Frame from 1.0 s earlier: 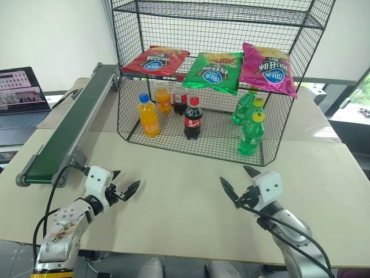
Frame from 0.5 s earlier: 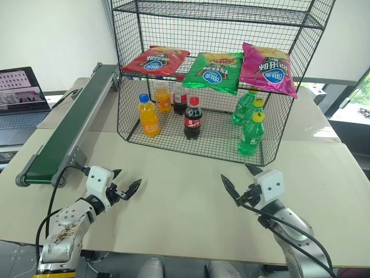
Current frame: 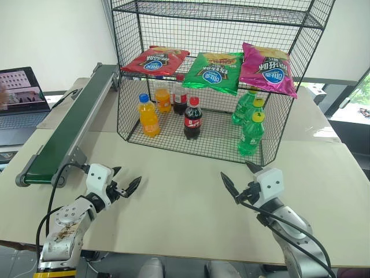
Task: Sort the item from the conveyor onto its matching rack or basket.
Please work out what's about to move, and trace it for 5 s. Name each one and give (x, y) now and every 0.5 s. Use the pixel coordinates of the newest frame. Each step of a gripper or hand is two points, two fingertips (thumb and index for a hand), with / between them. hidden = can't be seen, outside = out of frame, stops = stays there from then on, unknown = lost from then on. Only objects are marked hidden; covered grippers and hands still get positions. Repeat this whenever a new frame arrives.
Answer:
red chip bag: (156, 61) (161, 53) (142, 54) (120, 60) (101, 71) (102, 79) (92, 92) (84, 107) (77, 123) (66, 146) (40, 168)
left gripper: (121, 167)/(142, 177) (122, 167)/(142, 177) (122, 168)/(141, 178) (121, 169)/(141, 179) (120, 170)/(140, 178) (72, 174)/(90, 165) (86, 171)/(110, 166) (62, 174)/(57, 154) (60, 182)/(50, 163) (63, 184)/(54, 166) (35, 182)/(30, 171)
right gripper: (221, 172)/(245, 161) (220, 171)/(245, 160) (220, 171)/(244, 160) (219, 171)/(243, 159) (216, 167)/(240, 155) (183, 159)/(197, 135) (187, 170)/(204, 153) (183, 164)/(193, 134) (178, 168)/(184, 133) (180, 169)/(186, 134) (181, 167)/(188, 134)
human hand: (6, 87)/(8, 100) (148, 49)/(147, 57) (131, 52)/(133, 62) (110, 64)/(110, 71) (82, 77)/(83, 82) outside outside outside outside outside outside

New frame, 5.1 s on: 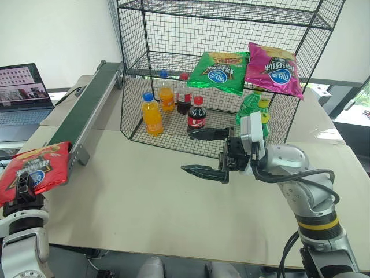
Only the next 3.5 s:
red chip bag: (35, 172) (72, 113) (121, 49) (158, 38) (158, 64) (156, 60) stops
left gripper: (29, 182)/(25, 173) (66, 113)/(66, 104) (117, 38)/(121, 27) (153, 30)/(157, 19) (150, 65)/(150, 59) (148, 69)/(148, 56) (138, 101)/(147, 88) (126, 136)/(147, 136)
right gripper: (181, 167)/(188, 134) (193, 132)/(212, 105) (207, 97)/(241, 77) (217, 95)/(255, 77) (217, 95)/(255, 78) (212, 103)/(248, 88) (215, 128)/(246, 115) (220, 153)/(247, 144)

